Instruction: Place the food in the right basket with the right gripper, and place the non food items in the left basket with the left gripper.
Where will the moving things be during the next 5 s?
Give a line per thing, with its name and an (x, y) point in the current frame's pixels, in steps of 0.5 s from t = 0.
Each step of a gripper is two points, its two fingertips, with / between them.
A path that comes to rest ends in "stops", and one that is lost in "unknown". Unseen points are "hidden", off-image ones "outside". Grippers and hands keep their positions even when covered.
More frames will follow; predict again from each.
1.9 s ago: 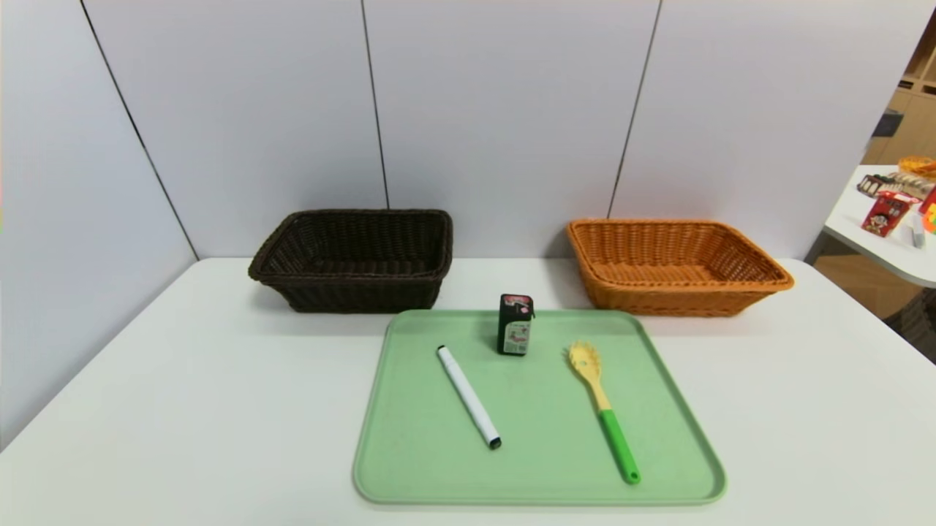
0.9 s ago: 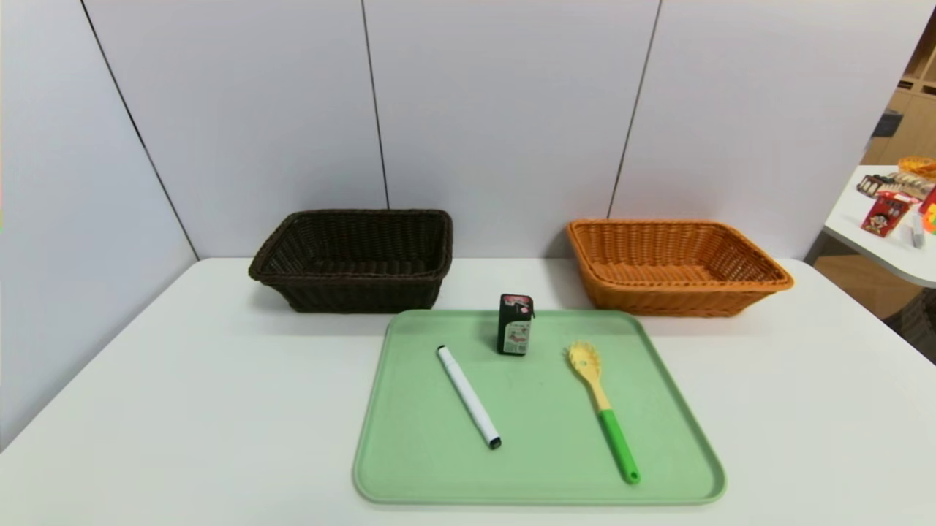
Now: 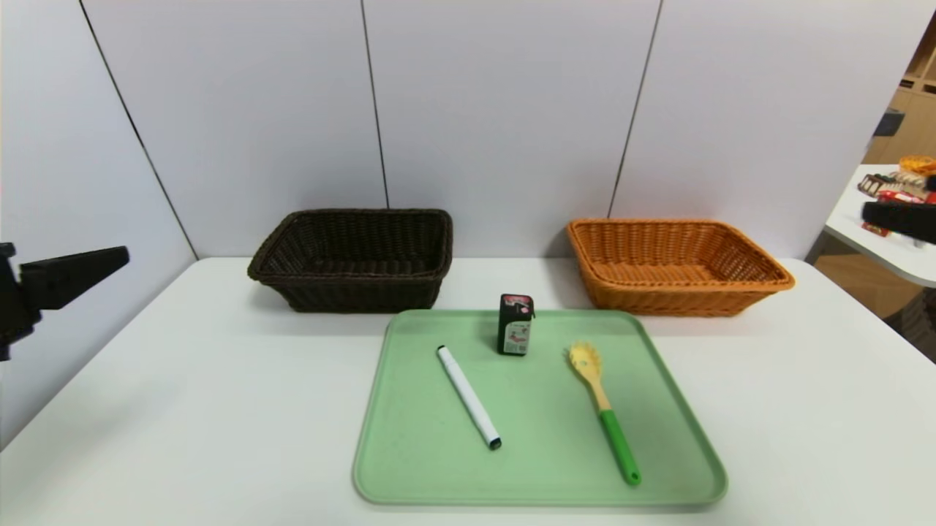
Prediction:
small black drink carton: (515, 324) (515, 324) (515, 324) (515, 324) (515, 324) (515, 324) (515, 324) (513, 321) (518, 300) (534, 254) (550, 207)
robot's left gripper: (6, 255)/(119, 254) (141, 276)/(236, 283) (176, 291)/(265, 302) (192, 302)/(278, 315) (201, 307)/(285, 320) (208, 312)/(291, 325) (218, 311)/(299, 323) (221, 316)/(300, 328) (222, 319)/(302, 332) (224, 322)/(303, 335) (225, 328)/(304, 343)
robot's right gripper: (865, 206)/(934, 180) (630, 292)/(689, 263) (575, 359)/(631, 322) (528, 366)/(581, 327) (514, 352)/(567, 322) (498, 336)/(551, 311) (483, 325)/(535, 304) (495, 323)/(521, 312) (499, 323)/(520, 314) (500, 311)/(523, 302) (528, 217)/(556, 211)

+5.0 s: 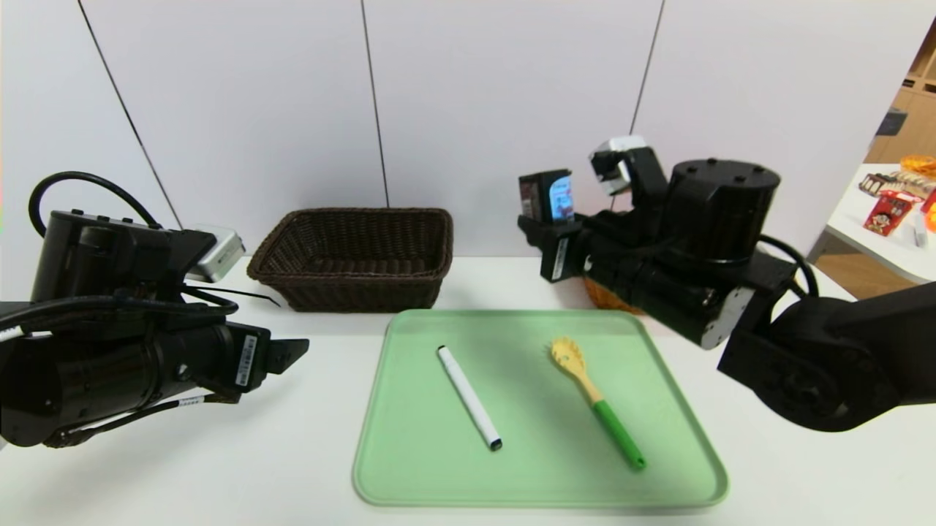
small black drink carton: (550, 207) (654, 180) (698, 178) (687, 204) (669, 238) (654, 264) stops
robot's left gripper: (225, 328)/(304, 343) (228, 328)/(307, 344) (230, 327)/(309, 343) (230, 327)/(309, 343) (231, 326)/(310, 342) (219, 317)/(301, 332) (212, 312)/(297, 328) (257, 304)/(340, 324) (277, 333)/(360, 358) (326, 327)/(410, 345) (369, 352)/(455, 354)
robot's right gripper: (528, 217)/(556, 211) (654, 157)/(683, 156) (686, 193)/(713, 193) (672, 209)/(701, 208) (663, 219)/(712, 218) (726, 229)/(800, 224) (849, 319)/outside (856, 331)/outside (880, 344)/outside (902, 379)/outside (905, 387)/outside

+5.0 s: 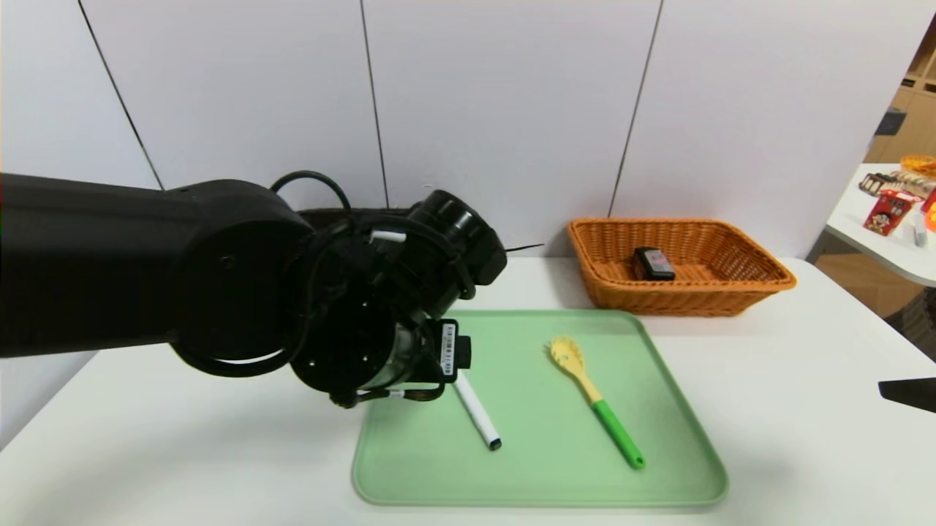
robot's left gripper: (369, 352)/(455, 354) (404, 366)/(484, 357) (415, 387)/(490, 383) (413, 394)/(487, 390) (414, 398)/(486, 396) (408, 405)/(481, 403) (396, 404)/(468, 402) (383, 405)/(457, 403) (402, 402)/(475, 398) (415, 407)/(488, 395) (413, 406)/(485, 394)
robot's right gripper: (905, 387)/outside (906, 403)/outside (909, 408)/outside (907, 404)/outside (906, 403)/outside (908, 400)/outside (908, 397)/outside (902, 407)/outside (897, 416)/outside (893, 424)/outside (890, 425)/outside

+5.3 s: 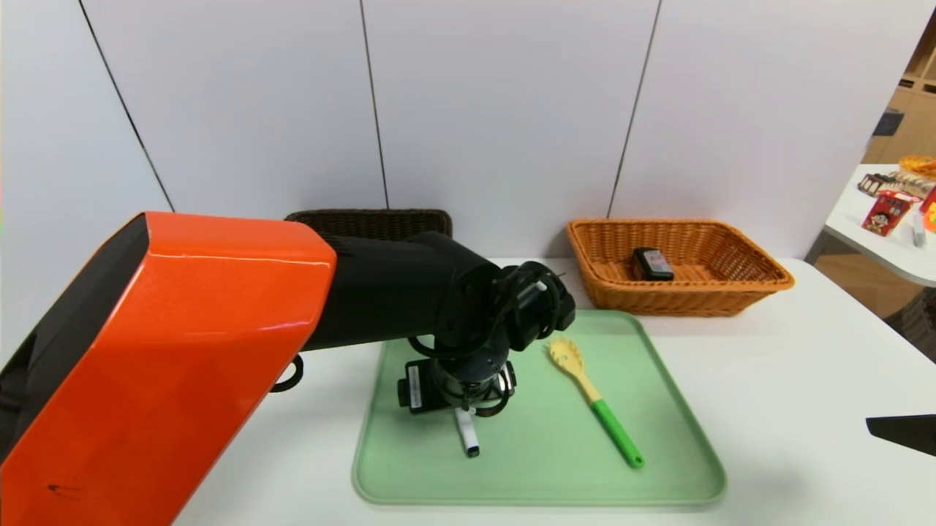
white marker pen: (459, 402) (459, 402) (458, 402) (448, 405) (462, 411) (500, 399) (485, 309) (412, 222) (374, 210) (352, 215) (340, 216)
robot's left gripper: (412, 407)/(484, 395) (409, 407)/(480, 395) (426, 403)/(460, 398) (439, 401)/(447, 400) (458, 400)/(466, 399) (498, 385)/(507, 385) (485, 285)/(494, 283) (399, 192)/(406, 188) (373, 214)/(379, 210) (346, 219)/(350, 214) (337, 219)/(342, 214)
robot's right gripper: (890, 424)/outside (888, 426)/outside (884, 426)/outside (883, 425)/outside (881, 431)/outside (883, 439)/outside (885, 449)/outside (872, 413)/outside (879, 416)/outside (887, 439)/outside (887, 446)/outside

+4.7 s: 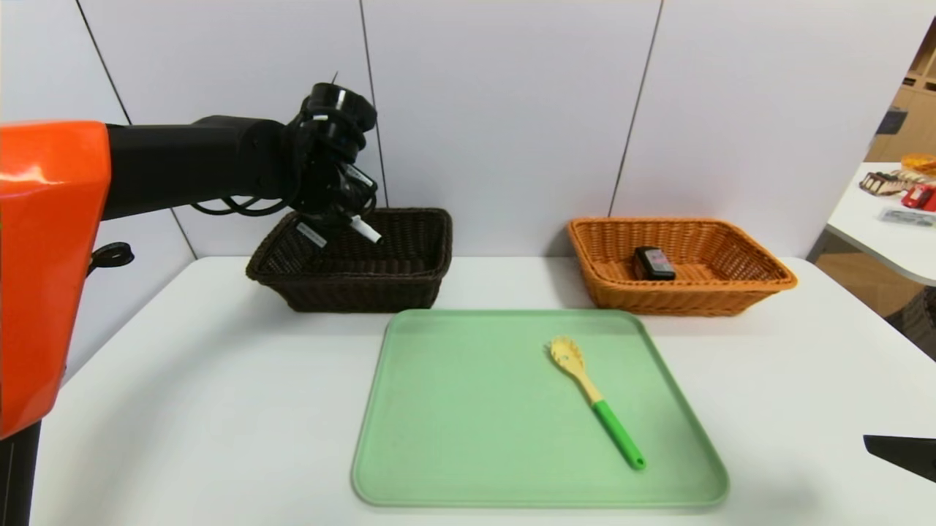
white marker pen: (347, 216) (340, 220) (373, 272) (373, 272) (373, 272) hidden hidden (373, 272) stops
green-handled wooden pasta spoon: (597, 400) (597, 400) (597, 400) (597, 400) (597, 400) (597, 400) (597, 400) (597, 400) (597, 400) (586, 406) (571, 405)
robot's left gripper: (345, 218)/(349, 213) (335, 217)/(339, 213) (327, 230)/(349, 205) (336, 217)/(383, 186) (413, 241)/(486, 233) (476, 281)/(560, 294) (515, 323)/(598, 352) (532, 339)/(610, 359) (523, 366)/(598, 375) (511, 377)/(585, 389) (506, 364)/(579, 381)
robot's right gripper: (888, 443)/outside (886, 446)/outside (884, 448)/outside (884, 449)/outside (897, 437)/outside (905, 446)/outside (907, 466)/outside (910, 490)/outside stops

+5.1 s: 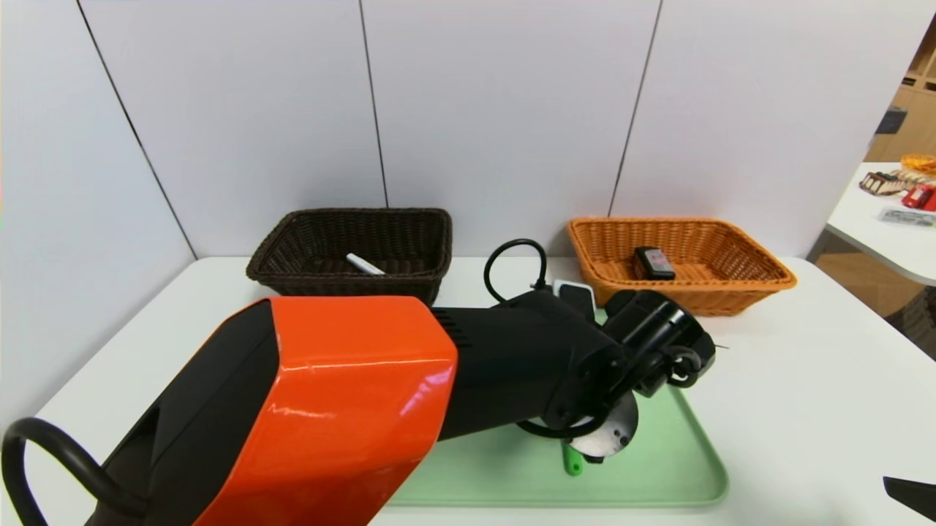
green-handled wooden pasta spoon: (569, 405) (569, 405) (569, 405) (558, 396) (547, 386) (498, 333) (423, 250) (374, 209) (348, 208) (336, 217) (332, 225)
robot's left gripper: (507, 364)/(581, 380) (508, 368)/(582, 382) (509, 377)/(579, 389) (530, 388)/(557, 392) (542, 370)/(545, 370) (496, 301)/(499, 301) (414, 221)/(417, 220) (369, 202)/(372, 200) (338, 204)/(340, 202) (337, 220)/(338, 218) (327, 235)/(340, 218)
robot's right gripper: (905, 485)/outside (903, 483)/outside (899, 483)/outside (893, 474)/outside (890, 478)/outside (889, 487)/outside (892, 491)/outside (892, 498)/outside (892, 506)/outside stops

